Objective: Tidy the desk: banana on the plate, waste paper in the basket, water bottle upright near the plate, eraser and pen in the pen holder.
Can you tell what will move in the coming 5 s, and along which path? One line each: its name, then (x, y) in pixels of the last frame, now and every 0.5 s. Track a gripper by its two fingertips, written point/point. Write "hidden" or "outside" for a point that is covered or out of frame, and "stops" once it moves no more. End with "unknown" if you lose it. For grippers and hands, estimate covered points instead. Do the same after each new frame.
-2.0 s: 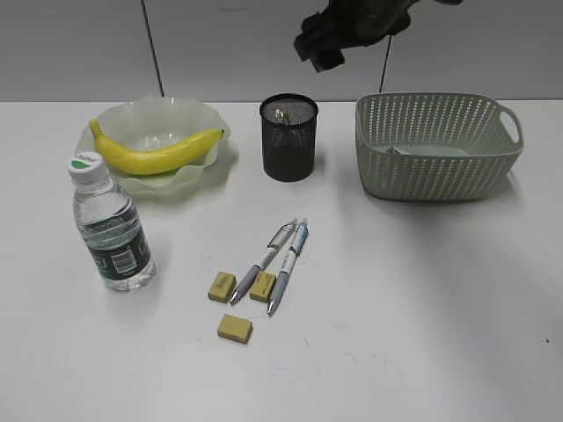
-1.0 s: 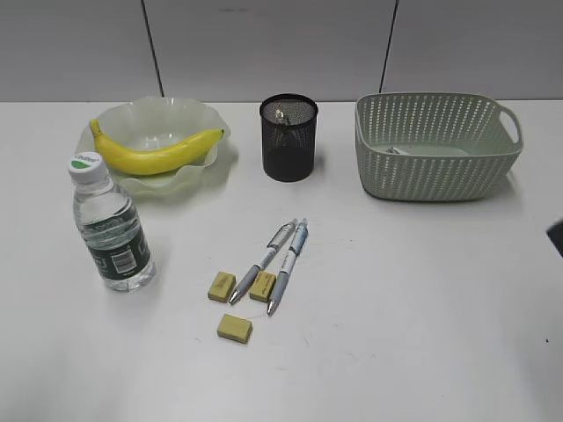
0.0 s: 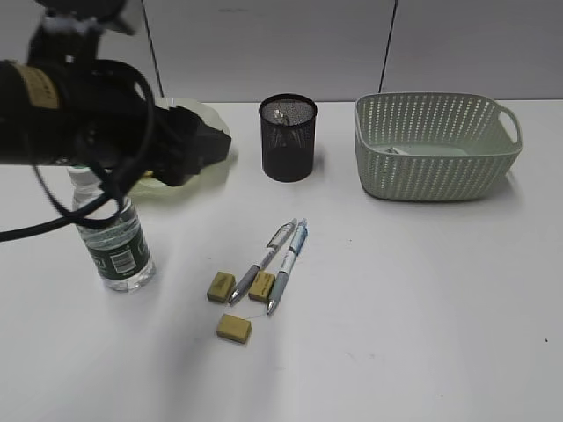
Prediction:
silver and grey pen: (263, 261) (263, 261) (263, 261) (257, 261) (254, 261) (252, 260) (252, 260) (252, 260) (252, 260) (270, 178) (287, 96)
tan eraser: (222, 287) (222, 287) (222, 287) (222, 287) (222, 287) (222, 287) (222, 287) (222, 287) (222, 287) (200, 280) (178, 274)
robot's left gripper: (176, 131)/(222, 148) (234, 173)/(273, 191) (240, 217)/(276, 236) (252, 243)/(286, 262) (253, 233)/(283, 250) (253, 214)/(287, 227) (251, 214)/(276, 221) (245, 239)/(265, 245) (241, 252)/(263, 258) (240, 253)/(246, 255) (259, 146)/(266, 147)

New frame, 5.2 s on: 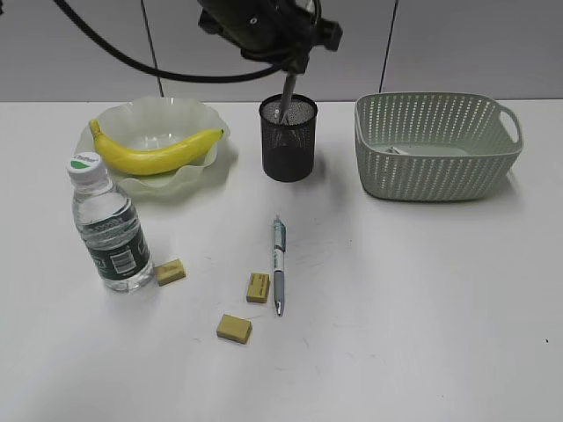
silver and grey pen: (295, 63) (313, 18) (308, 27) (303, 45) (294, 69) (286, 94) (279, 125) stops
robot's left gripper: (293, 67)/(300, 68) (317, 23)/(323, 23) (310, 35)/(317, 36) (308, 60)/(314, 60) (288, 73)/(294, 73) (282, 85)/(301, 88) (270, 45)/(301, 50) outside (37, 31)/(87, 46) outside outside
robot's right gripper: outside outside outside outside outside outside outside outside outside outside (413, 205)/(465, 184)

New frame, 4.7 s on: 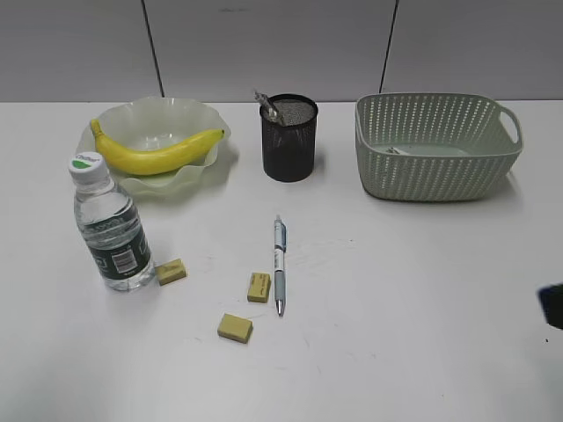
blue and grey pen: (279, 266) (279, 266) (279, 266) (279, 266) (283, 264) (289, 217) (295, 92) (294, 32) (289, 80) (287, 118) (288, 124)
robot's right gripper: outside (343, 181)/(396, 167) (261, 198)/(313, 189) (259, 259)/(305, 249) (266, 256)/(295, 249) (282, 246)/(290, 244) (282, 49)/(291, 46) (283, 11)/(291, 10) (272, 72)/(279, 70) (275, 105)/(309, 96) (311, 75)/(356, 58)

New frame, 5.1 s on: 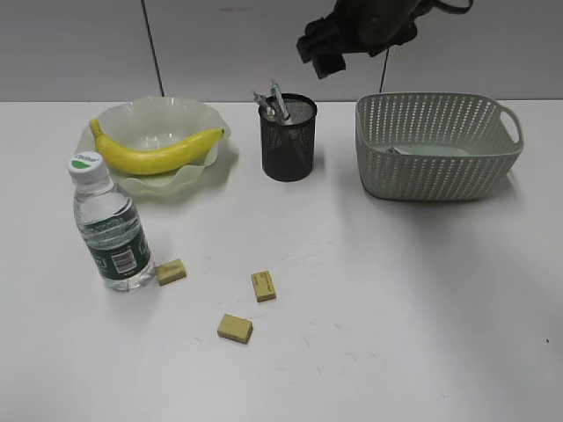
robot's left gripper: outside outside (50, 263)/(82, 288) (115, 253)/(133, 287) (197, 264)/(190, 317) (214, 297)/(204, 349) (236, 305)/(226, 360) (238, 303)/(226, 355) (237, 313)/(224, 363) (241, 318)/(232, 354) (225, 297)/(222, 313)
robot's right gripper: (322, 69)/(368, 51) (377, 75)/(426, 54) (509, 147)/outside outside outside outside outside outside stops

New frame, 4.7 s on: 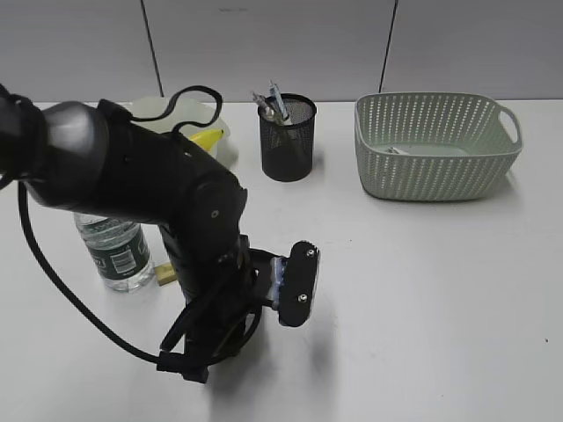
tan eraser: hidden hidden (333, 7) (289, 28) (296, 81) hidden hidden hidden hidden hidden hidden
robot's left gripper: (231, 332)/(227, 349) (249, 239)/(247, 257) (320, 9)/(330, 23) (284, 22)/(297, 25) (293, 76)/(305, 78) (294, 90)/(306, 92) (286, 71)/(309, 76) outside outside outside outside

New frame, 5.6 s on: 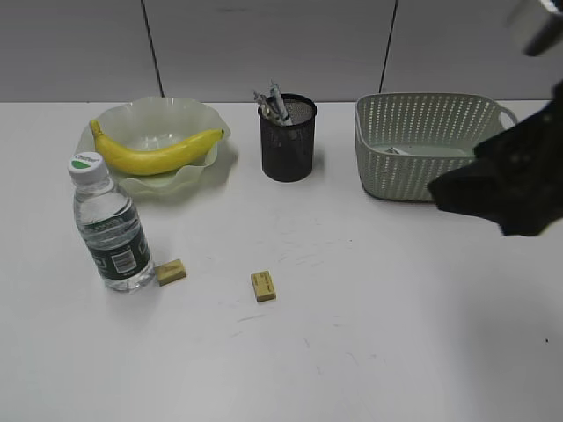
tan eraser: (263, 286) (263, 286) (263, 286) (263, 286) (263, 286) (271, 286) (287, 185) (302, 73) (303, 83) (298, 112) (295, 154)
robot's right gripper: (438, 189)/(477, 159) (277, 251)/(312, 228) (241, 256)/(278, 240) (238, 284)/(275, 270) (241, 286)/(276, 274) (252, 288)/(268, 282) (257, 186)/(274, 179) (305, 53)/(321, 52) (295, 86)/(309, 85) (283, 98)/(306, 97) (301, 86)/(338, 80)

